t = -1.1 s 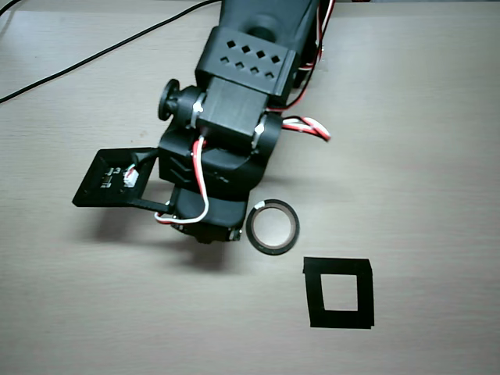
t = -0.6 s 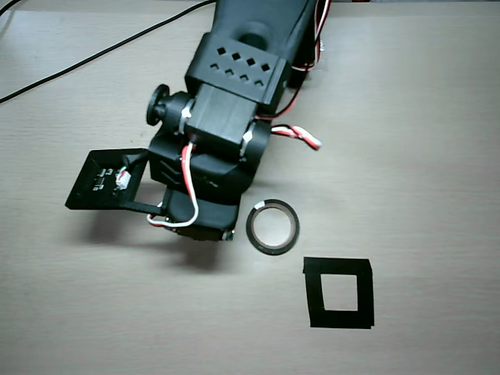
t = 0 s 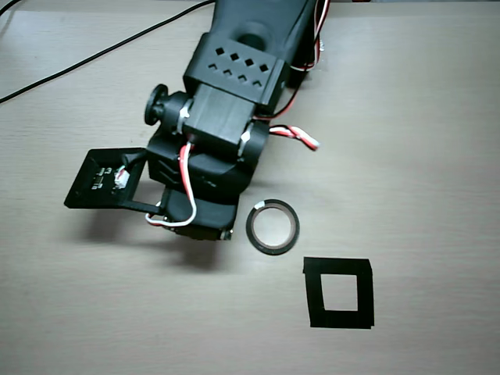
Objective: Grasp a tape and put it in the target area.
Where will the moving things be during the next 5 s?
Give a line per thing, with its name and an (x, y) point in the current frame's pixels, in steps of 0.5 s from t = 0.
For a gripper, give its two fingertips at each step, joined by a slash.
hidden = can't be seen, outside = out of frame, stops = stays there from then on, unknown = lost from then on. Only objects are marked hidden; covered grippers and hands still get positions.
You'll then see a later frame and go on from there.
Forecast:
black tape roll: (273, 227) (273, 227) (273, 227) (273, 227) (273, 227) (274, 226) (279, 221) (305, 263) hidden hidden hidden
robot gripper: (209, 227)/(218, 228) (209, 225)/(219, 227) (235, 218)/(246, 217) (272, 211)/(292, 201) (271, 213)/(294, 201) (270, 213)/(289, 200) (278, 207)/(287, 198) (305, 246)/(311, 238) (338, 272)/(345, 265) (347, 276)/(354, 269) (349, 276)/(356, 269)

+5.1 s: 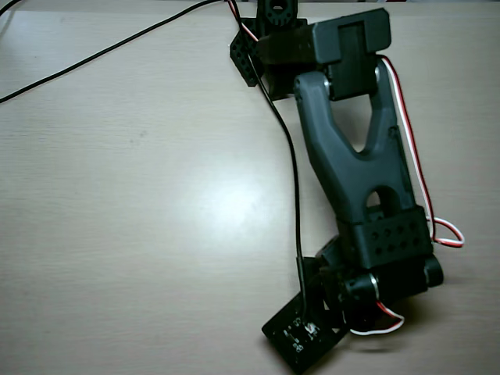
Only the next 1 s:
robot gripper: (350, 277)/(357, 270) (336, 280)/(349, 266) (340, 288)/(356, 273)

